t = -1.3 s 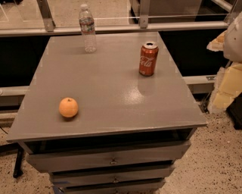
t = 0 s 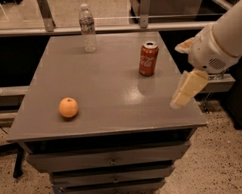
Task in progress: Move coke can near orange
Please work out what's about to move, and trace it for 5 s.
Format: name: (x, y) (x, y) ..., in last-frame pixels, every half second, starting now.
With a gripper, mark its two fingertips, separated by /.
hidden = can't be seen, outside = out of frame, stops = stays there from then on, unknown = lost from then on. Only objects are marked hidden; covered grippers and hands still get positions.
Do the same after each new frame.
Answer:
red coke can: (149, 59) (149, 59) (149, 59) (149, 59) (149, 59) (149, 59) (149, 59) (149, 59) (149, 59) (144, 61) (140, 62)
robot gripper: (173, 105)/(176, 48) (156, 93)/(163, 40) (150, 89)/(160, 37) (150, 87)/(162, 37) (147, 81)/(165, 38) (145, 76)/(167, 38) (142, 72)/(164, 41) (139, 68)/(158, 46) (139, 63)/(147, 53) (136, 65)/(142, 56) (131, 66)/(138, 56)

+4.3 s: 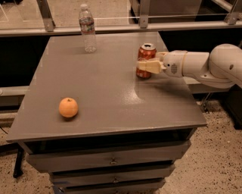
red coke can: (146, 61) (141, 62) (132, 64) (121, 66) (109, 69) (98, 76) (90, 81) (88, 85) (87, 85) stops
robot gripper: (137, 64)/(144, 56) (132, 66)/(139, 56) (123, 69)/(130, 58) (112, 73)/(119, 60) (101, 77)/(108, 61) (90, 84)/(97, 67) (82, 89)/(88, 72) (80, 92)/(85, 74) (79, 92)/(84, 75) (79, 97)/(86, 73) (85, 104)/(94, 69)

